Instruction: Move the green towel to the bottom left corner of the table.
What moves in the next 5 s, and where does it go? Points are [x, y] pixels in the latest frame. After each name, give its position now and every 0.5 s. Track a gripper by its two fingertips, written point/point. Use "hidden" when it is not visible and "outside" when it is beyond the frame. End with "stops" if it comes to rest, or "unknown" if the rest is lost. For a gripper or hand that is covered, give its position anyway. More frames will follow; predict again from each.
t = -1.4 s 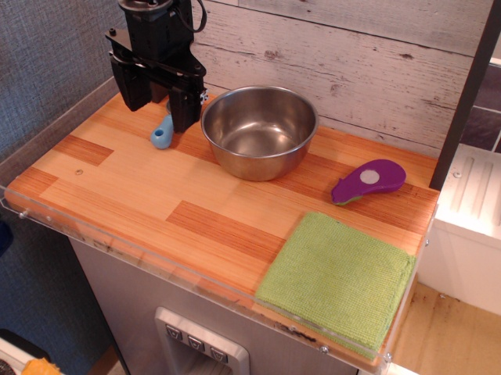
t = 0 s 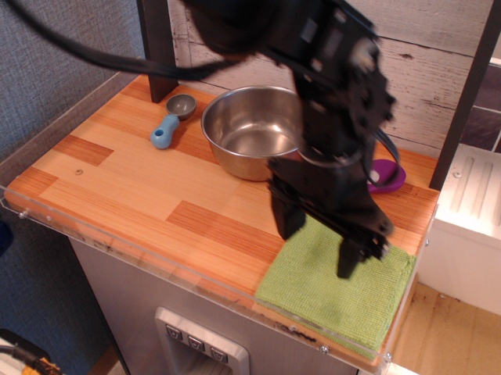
green towel: [337, 281] [337, 281] [337, 281] [336, 281] [292, 266] [229, 242] [172, 220] [141, 211] [117, 199] [109, 190] [103, 184]
black robot gripper: [288, 237]/[344, 277] [310, 265]/[366, 303] [315, 274]/[369, 310] [314, 274]/[366, 311] [271, 260]/[319, 295] [211, 236]/[250, 268] [154, 216]/[187, 247] [123, 211]/[152, 234] [100, 202]/[129, 223] [93, 188]/[121, 213] [88, 180]/[117, 205]

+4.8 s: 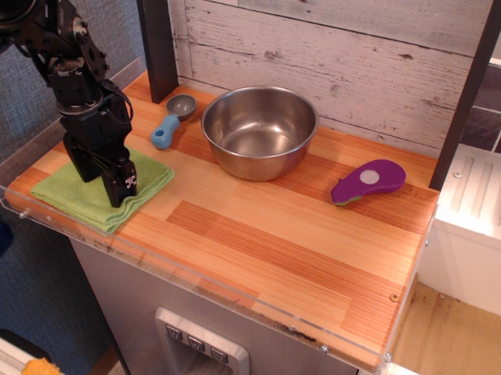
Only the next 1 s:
black robot gripper: [88, 180]/[117, 206] [86, 172]/[117, 197] [78, 135]/[116, 160]

